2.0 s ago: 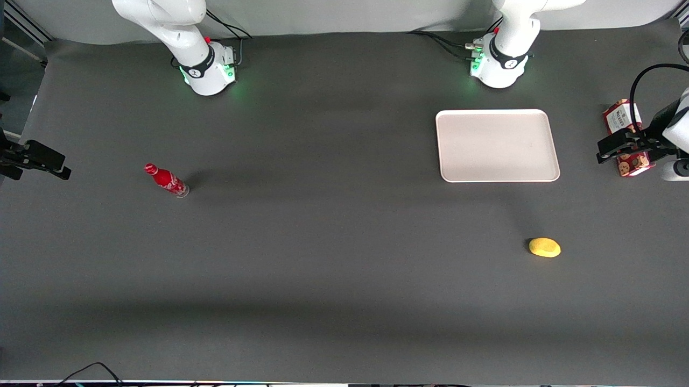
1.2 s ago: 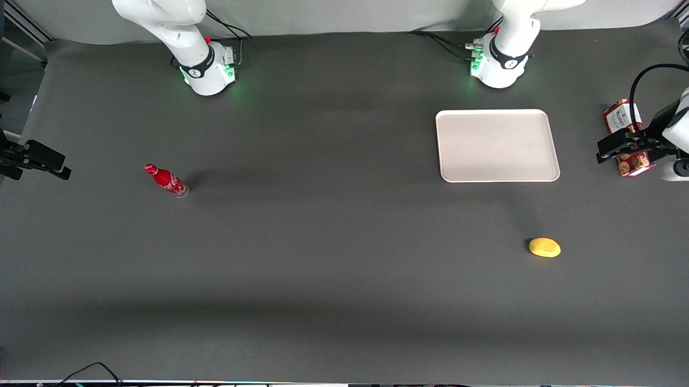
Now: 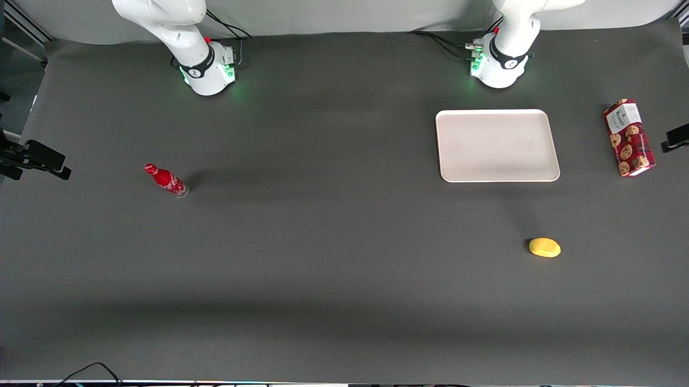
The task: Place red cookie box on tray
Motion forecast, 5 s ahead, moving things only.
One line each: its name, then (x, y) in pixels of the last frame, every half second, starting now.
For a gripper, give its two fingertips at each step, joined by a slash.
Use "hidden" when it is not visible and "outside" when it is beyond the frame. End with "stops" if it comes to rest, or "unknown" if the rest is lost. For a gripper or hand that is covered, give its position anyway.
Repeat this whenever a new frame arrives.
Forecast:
red cookie box: (630, 138) (630, 138) (630, 138) (630, 138) (630, 138) (630, 138) (630, 138) (635, 143) (650, 152) (688, 158) hidden
gripper: (662, 149)/outside (688, 141)/outside (675, 128)/outside (641, 126)/(670, 121) (631, 126)/(662, 122) (620, 126)/(648, 124) (619, 129)/(646, 127) (625, 131)/(631, 131) (644, 147)/(647, 147) outside outside

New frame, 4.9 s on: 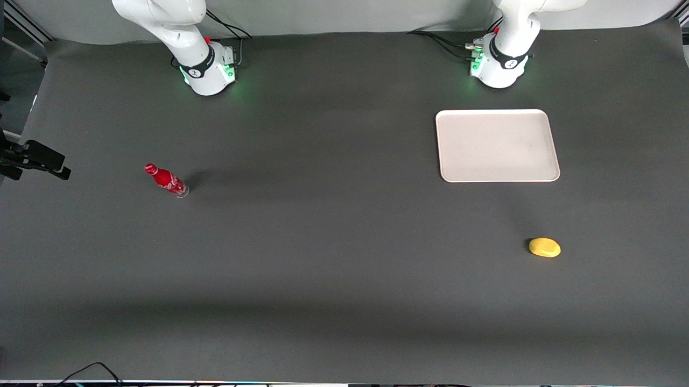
red cookie box: hidden hidden (662, 161) (603, 158) (567, 151) (558, 143) (555, 140) stops
gripper: outside outside (654, 151)/(657, 151) (595, 149)/(598, 149) (563, 143)/(565, 143) (549, 132)/(551, 132) (554, 131)/(556, 131) (550, 131)/(561, 130) (545, 131)/(572, 129) (573, 135)/(604, 132) (599, 134)/(638, 133)

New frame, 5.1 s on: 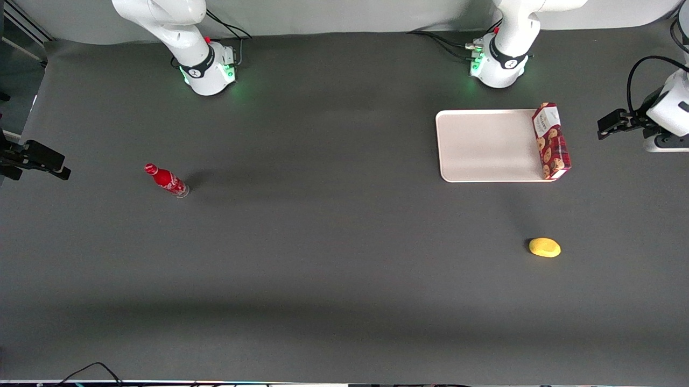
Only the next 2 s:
gripper: (601, 136)/(643, 134) (602, 163)/(651, 164) (591, 192)/(639, 195) (577, 180)/(620, 183) (582, 156)/(626, 159)

